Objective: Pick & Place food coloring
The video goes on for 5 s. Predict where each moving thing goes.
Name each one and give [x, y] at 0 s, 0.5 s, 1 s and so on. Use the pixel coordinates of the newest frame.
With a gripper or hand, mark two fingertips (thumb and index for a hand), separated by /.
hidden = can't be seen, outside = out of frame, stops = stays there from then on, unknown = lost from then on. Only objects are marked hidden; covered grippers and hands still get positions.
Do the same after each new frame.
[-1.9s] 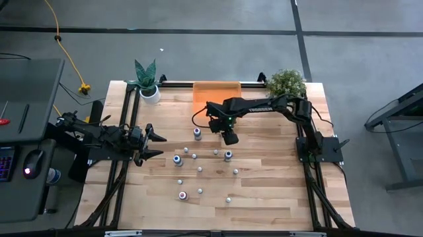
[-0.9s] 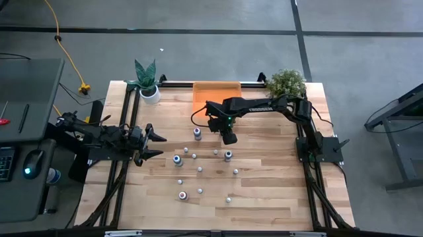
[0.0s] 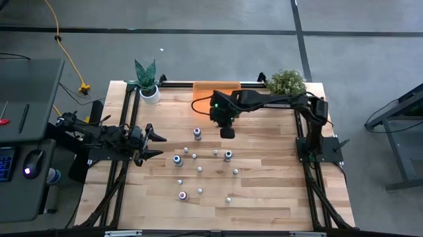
human hand: outside outside outside [233, 234]/[247, 234] [230, 227]/[242, 227] [223, 215]/[235, 215] [220, 207]/[232, 207] [221, 208]/[233, 209] [228, 213]/[239, 214] stops
robot's right gripper: [218, 126]/[218, 124] [207, 120]/[207, 118] [201, 98]/[201, 96] [211, 77]/[212, 74] [222, 82]/[222, 80] [226, 93]/[228, 91] [230, 92]/[232, 91] [231, 92]/[232, 91] [232, 96]/[233, 95] [232, 100]/[234, 99] [233, 101]/[234, 100]

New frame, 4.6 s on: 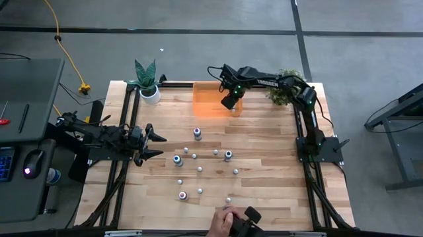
human hand: [230, 215]/[241, 217] [230, 215]/[241, 217] [230, 215]/[241, 216] [231, 217]/[240, 215] [233, 230]/[236, 221] outside outside outside outside outside outside
robot's right gripper: [232, 101]/[234, 99] [233, 101]/[234, 99] [232, 101]/[235, 98] [228, 94]/[230, 91] [216, 89]/[217, 84] [212, 109]/[211, 104] [219, 130]/[218, 125] [220, 159]/[218, 153] [226, 175]/[227, 169] [236, 194]/[238, 188] [233, 212]/[233, 206]

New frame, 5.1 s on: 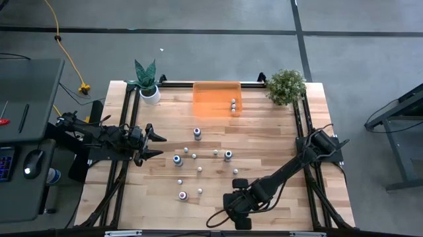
robot's right gripper: [234, 211]/[234, 205] [231, 203]/[230, 197] [233, 201]/[231, 195] [230, 202]/[227, 197] [230, 203]/[227, 198] [230, 203]/[227, 198] [229, 202]/[226, 197] [228, 200]/[227, 198] [224, 201]/[223, 199] [216, 191]/[216, 189] [206, 146]/[206, 143]

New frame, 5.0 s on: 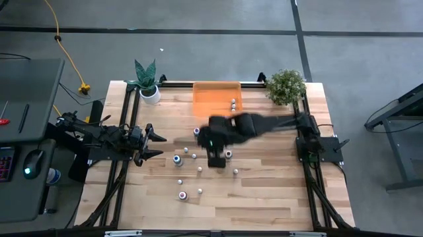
human hand: outside outside [226, 232]/[238, 224] [237, 220]/[243, 213] [238, 215]/[243, 209] [236, 213]/[240, 207] [236, 213]/[240, 207] [236, 213]/[240, 207] [238, 214]/[243, 208] [244, 220]/[248, 212] outside
robot's right gripper: [206, 146]/[206, 143] [213, 96]/[214, 95] [229, 89]/[231, 87] [231, 93]/[233, 92] [231, 92]/[233, 91] [231, 95]/[233, 94] [232, 96]/[234, 95] [231, 96]/[235, 94] [231, 94]/[235, 92] [232, 86]/[236, 84] [230, 91]/[233, 87]

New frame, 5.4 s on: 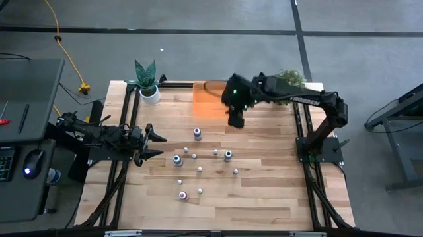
robot's right gripper: [226, 114]/[226, 109] [232, 146]/[230, 140] [224, 167]/[222, 162] [208, 180]/[205, 175] [203, 190]/[201, 185] [201, 191]/[199, 185] [202, 193]/[199, 184] [201, 194]/[198, 186] [200, 194]/[198, 188] stops

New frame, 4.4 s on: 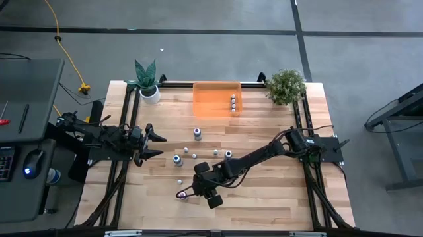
human hand: outside outside outside outside outside outside outside [217, 231]/[225, 223] [231, 221]/[230, 211] [233, 218]/[233, 210] [235, 219]/[234, 211]
robot's right gripper: [200, 194]/[198, 188] [199, 195]/[197, 190] [199, 195]/[197, 190] [199, 194]/[198, 192] [192, 169]/[192, 167] [196, 126]/[197, 124] [207, 99]/[208, 97] [215, 100]/[217, 99] [223, 89]/[225, 88] [224, 89]/[226, 88] [225, 92]/[227, 91]

